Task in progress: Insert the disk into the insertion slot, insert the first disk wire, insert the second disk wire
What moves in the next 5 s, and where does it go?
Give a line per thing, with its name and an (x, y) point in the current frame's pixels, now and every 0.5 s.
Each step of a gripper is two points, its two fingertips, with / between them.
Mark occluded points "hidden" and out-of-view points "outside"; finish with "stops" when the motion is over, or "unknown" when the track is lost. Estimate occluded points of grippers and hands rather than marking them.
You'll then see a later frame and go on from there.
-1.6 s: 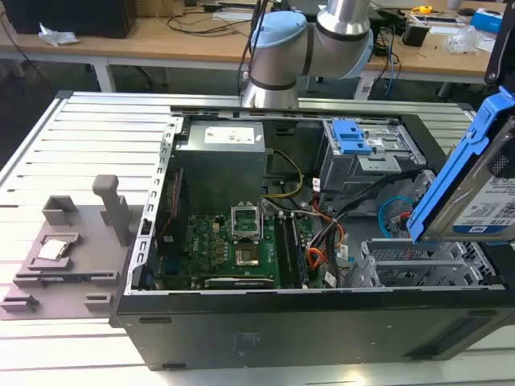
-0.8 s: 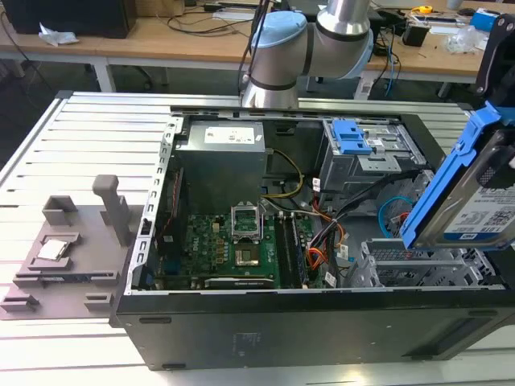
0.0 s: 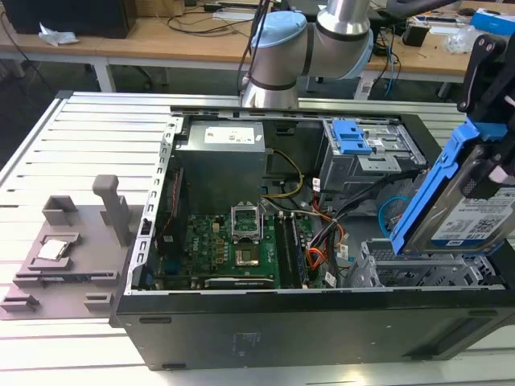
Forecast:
hard disk in blue caddy: (474, 193) (468, 196) (461, 200) (455, 203) (448, 207) (443, 211) (439, 215) (435, 219) (432, 223) (429, 226) (428, 227)
black two-finger gripper: (476, 194)/(472, 182) (467, 197)/(463, 185) (458, 201)/(455, 189) (450, 204)/(446, 193) (441, 208)/(438, 196) (436, 212)/(432, 201) (432, 216)/(429, 205) (429, 219)/(426, 208) (427, 223)/(424, 212) (425, 226)/(421, 216) (424, 228)/(420, 218)

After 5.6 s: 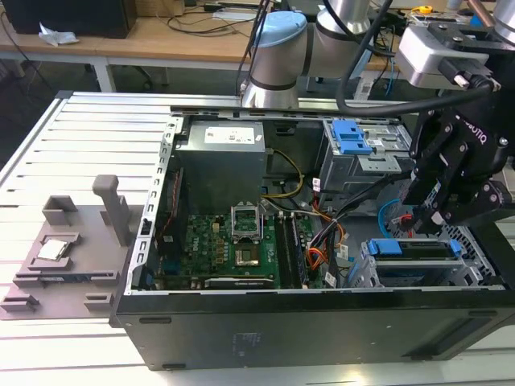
black two-finger gripper: (424, 231)/(411, 201) (422, 227)/(412, 205) (418, 223)/(414, 212) (417, 221)/(415, 216) (422, 223)/(420, 218) (427, 226)/(425, 220) (432, 228)/(430, 222) (437, 230)/(435, 224) (437, 230)/(435, 224) (437, 230)/(435, 224) (441, 236)/(429, 219)

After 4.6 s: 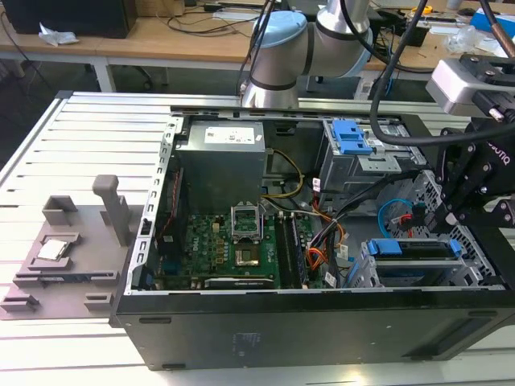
black two-finger gripper: (437, 230)/(435, 224) (442, 237)/(428, 217) (442, 237)/(424, 212) (439, 232)/(421, 207) (437, 231)/(421, 205) (436, 230)/(420, 204) (435, 229)/(419, 204) (433, 230)/(418, 205) (431, 230)/(416, 205) stops

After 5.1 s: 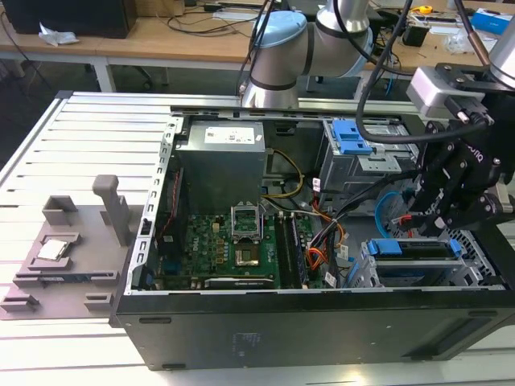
black two-finger gripper: (427, 234)/(414, 209) (429, 238)/(416, 213) (431, 243)/(417, 218) (428, 241)/(420, 226) (426, 237)/(423, 232) (430, 238)/(428, 232) (431, 240)/(429, 234) (430, 242)/(427, 236) stops

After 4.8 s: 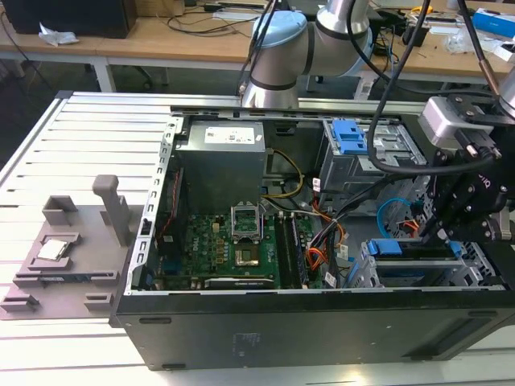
black two-finger gripper: (429, 245)/(426, 239) (429, 245)/(427, 239) (430, 246)/(428, 239) (430, 247)/(428, 240) (437, 238)/(434, 231) (443, 230)/(439, 221) (445, 224)/(442, 217) (446, 221)/(443, 215) (446, 221)/(443, 215) (446, 221)/(441, 211) (446, 221)/(438, 206)

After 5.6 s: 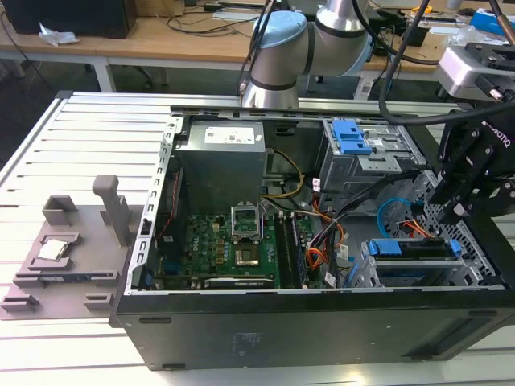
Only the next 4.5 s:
black two-finger gripper: (446, 221)/(435, 200) (448, 219)/(438, 197) (451, 216)/(440, 193) (449, 214)/(438, 191) (432, 213)/(422, 193) (423, 215)/(412, 195) (416, 215)/(407, 198) (414, 212)/(409, 202) (414, 215)/(411, 207) (417, 220)/(414, 212)

